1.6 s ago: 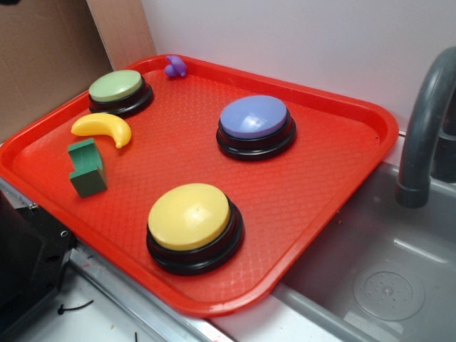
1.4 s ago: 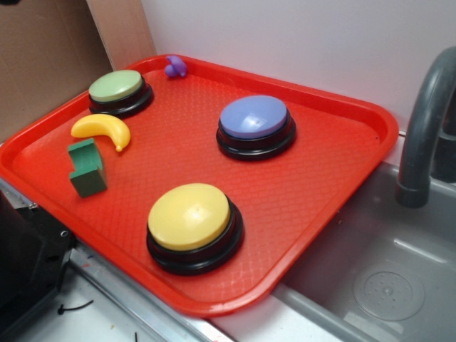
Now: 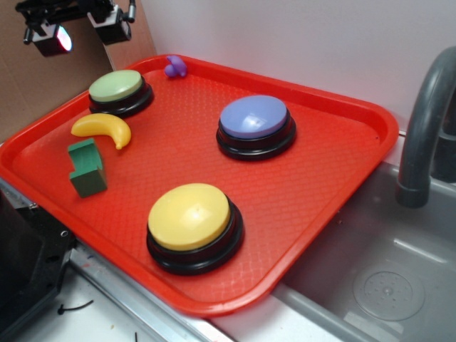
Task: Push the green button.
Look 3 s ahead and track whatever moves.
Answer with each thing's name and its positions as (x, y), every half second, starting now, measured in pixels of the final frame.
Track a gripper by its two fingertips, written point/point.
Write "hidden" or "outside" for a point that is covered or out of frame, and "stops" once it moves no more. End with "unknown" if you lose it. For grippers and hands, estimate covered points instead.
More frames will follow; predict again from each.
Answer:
robot's right gripper: (71, 49)/(119, 39) (82, 80)/(127, 72) (85, 99)/(130, 91) (77, 91)/(123, 85) (63, 71)/(112, 69) (56, 54)/(107, 52) (45, 34)/(96, 31)

